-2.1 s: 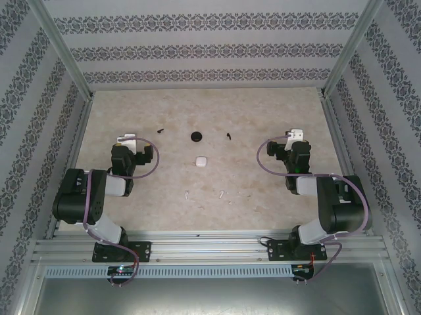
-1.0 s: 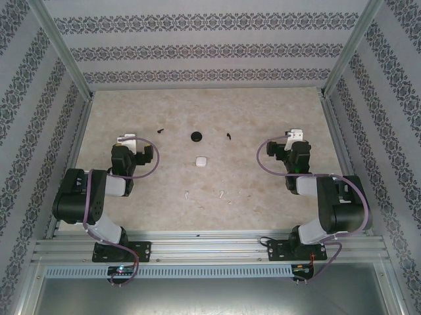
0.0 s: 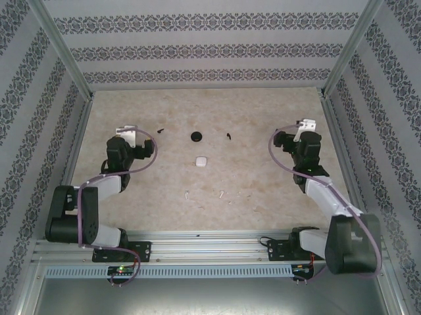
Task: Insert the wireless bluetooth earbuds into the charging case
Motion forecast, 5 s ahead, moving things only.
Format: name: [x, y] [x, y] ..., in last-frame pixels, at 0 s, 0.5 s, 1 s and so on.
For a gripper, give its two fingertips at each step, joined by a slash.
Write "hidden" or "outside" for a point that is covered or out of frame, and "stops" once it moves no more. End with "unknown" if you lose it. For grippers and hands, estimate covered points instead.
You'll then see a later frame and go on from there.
robot's left gripper: [126, 136]/[149, 138] [175, 140]/[187, 154] [193, 152]/[198, 170] [198, 152]/[201, 168] [201, 157]/[202, 168] [200, 161]/[201, 170] [199, 158]/[202, 166] [198, 163]/[201, 171] [197, 163]/[201, 172] [197, 162]/[201, 172] [192, 153]/[200, 170]
robot's right gripper: [281, 130]/[305, 134] [254, 149]/[275, 154] [235, 162]/[256, 166] [231, 164]/[252, 169] [231, 162]/[251, 168] [231, 162]/[249, 169] [221, 165]/[234, 171] [204, 164]/[214, 168] [195, 165]/[202, 167] [197, 165]/[200, 166] [201, 151]/[203, 149]

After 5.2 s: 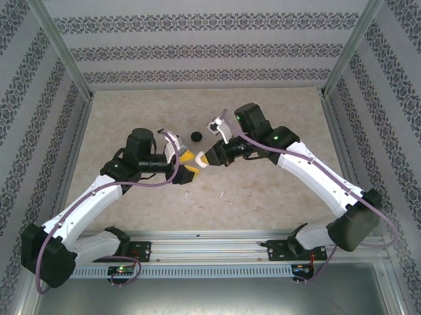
white charging case: [202, 159] [203, 162] [203, 164] [203, 166] [203, 166] [203, 163] [201, 156] [198, 141] stops
robot's left gripper: [194, 157]/[199, 171] [200, 166]/[200, 176] [203, 166]/[202, 173] [203, 165]/[202, 171] [202, 167]/[202, 170] [201, 166]/[201, 169] [198, 158]/[199, 161] [198, 146]/[199, 149] [198, 145]/[199, 148] [197, 144]/[199, 147] [191, 144]/[194, 155]
robot's right gripper: [203, 158]/[205, 156] [205, 164]/[207, 161] [205, 165]/[206, 162] [204, 167]/[205, 164] [203, 167]/[204, 163] [207, 155]/[211, 150] [211, 146]/[221, 146] [199, 145]/[207, 152] [196, 139]/[200, 145] [195, 138]/[197, 143] [197, 141]/[200, 145]

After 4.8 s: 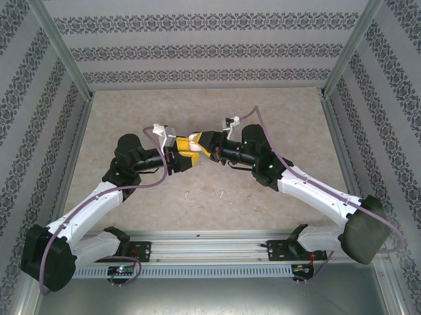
white charging case: [195, 142] [199, 142] [197, 142] [195, 142] [188, 149] [177, 159] [167, 172] [166, 176] [167, 177] [169, 177] [173, 175]
robot's left gripper: [195, 144]/[199, 154] [191, 142]/[193, 152] [196, 144]/[197, 152] [197, 145]/[198, 149] [193, 149]/[194, 152] [178, 162]/[180, 164] [167, 176]/[169, 178] [167, 179]/[169, 182] [167, 180]/[169, 182] [167, 181]/[170, 183] [173, 179]/[175, 181]
robot's right gripper: [194, 140]/[197, 144] [198, 140]/[200, 144] [195, 140]/[198, 144] [194, 141]/[196, 144] [196, 142]/[201, 149] [208, 163]/[216, 168] [185, 182]/[193, 184] [185, 189]/[193, 189] [184, 192]/[189, 192] [186, 193]/[188, 193] [196, 184]/[196, 184]

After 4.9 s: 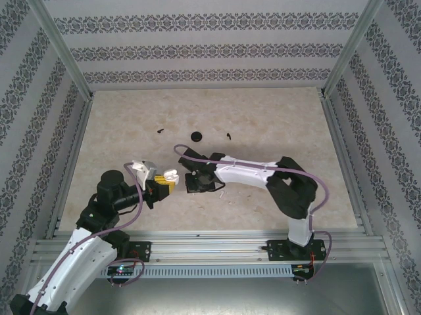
white charging case: [171, 177] [183, 166] [195, 155] [196, 154] [197, 152] [197, 151] stops
robot's left gripper: [172, 181]/[174, 183] [181, 166]/[183, 169] [195, 158]/[197, 161] [198, 154]/[199, 157] [198, 154]/[200, 157] stops
robot's right gripper: [193, 189]/[194, 189] [206, 162]/[206, 162] [206, 148]/[206, 148] [200, 149]/[200, 149] [199, 149]/[199, 149] [199, 149]/[199, 149] [201, 148]/[201, 148] [203, 150]/[203, 149] [203, 151]/[203, 151] [203, 152]/[204, 152] [202, 154]/[206, 152]

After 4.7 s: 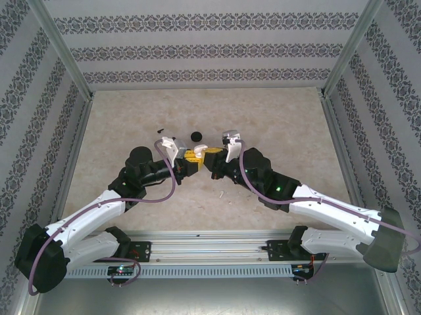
robot's right gripper: [203, 153]/[205, 152] [200, 154]/[207, 151] [196, 152]/[206, 149] [199, 152]/[209, 151] [203, 150]/[211, 149] [200, 149]/[210, 149] [198, 147]/[208, 147] [196, 148]/[205, 147] [197, 148]/[205, 148] [197, 151]/[206, 151] [196, 153]/[205, 153]

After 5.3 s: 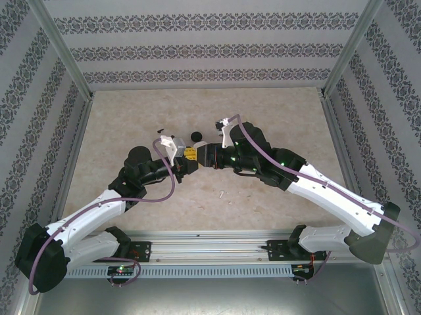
white charging case: [199, 149] [200, 149] [201, 150] [201, 150] [201, 150] [201, 150] [201, 151] [205, 156] [205, 158] [203, 155] [202, 155]
robot's left gripper: [202, 153]/[203, 156] [202, 153]/[203, 156] [202, 154]/[204, 157] [203, 154]/[204, 157] [203, 154]/[204, 157] [203, 155]/[204, 158] [203, 155]/[204, 158] [205, 159]/[206, 162] [205, 161]/[206, 165] [202, 157]/[204, 161] [203, 157]/[205, 161]
robot's right gripper: [196, 153]/[205, 153] [197, 153]/[205, 153] [201, 154]/[208, 153] [202, 155]/[204, 155] [198, 155]/[200, 155] [197, 154]/[200, 154] [197, 152]/[199, 152] [216, 151]/[219, 151] [219, 156]/[222, 156] [209, 158]/[214, 157] [199, 157]/[205, 155]

